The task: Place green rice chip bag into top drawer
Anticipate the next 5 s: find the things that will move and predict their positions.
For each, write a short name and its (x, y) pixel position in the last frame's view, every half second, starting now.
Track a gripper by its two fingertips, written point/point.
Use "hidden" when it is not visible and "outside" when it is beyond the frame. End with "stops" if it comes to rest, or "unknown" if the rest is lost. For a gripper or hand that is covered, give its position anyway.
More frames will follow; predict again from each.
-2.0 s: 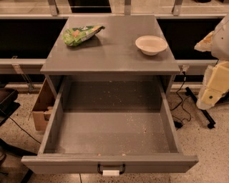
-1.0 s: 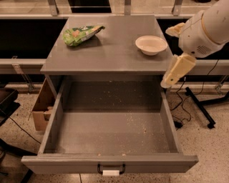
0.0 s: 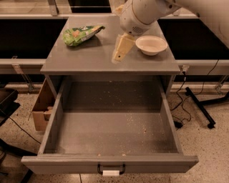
robot gripper with beige fingers: (115, 61)/(115, 11) (106, 55)/(108, 8) (97, 49)/(100, 5) (91, 44)/(94, 4) (88, 46)/(92, 9) (86, 47)/(91, 13) (84, 44)/(89, 15) (83, 38)/(84, 24) (83, 35)/(82, 28) (83, 34)/(83, 28) (83, 33)/(84, 26)

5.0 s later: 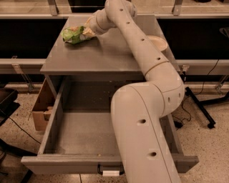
green rice chip bag: (80, 34) (86, 29) (94, 26) (106, 30) (117, 38) (116, 57) (108, 87) (113, 120) (114, 123) (114, 126) (114, 136)
robot gripper with beige fingers: (83, 33)/(84, 26) (89, 26)/(89, 20) (97, 22)/(97, 15) (108, 25)/(108, 16) (117, 31)/(118, 22) (120, 53)/(122, 43) (113, 86)/(117, 77) (117, 118)/(120, 112) (118, 122)/(121, 116) (117, 124)/(124, 113) (112, 133)/(131, 105)

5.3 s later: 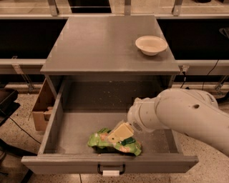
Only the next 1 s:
robot gripper with beige fingers: (109, 139)/(136, 100) (118, 133)/(146, 94) (140, 119)/(166, 80)

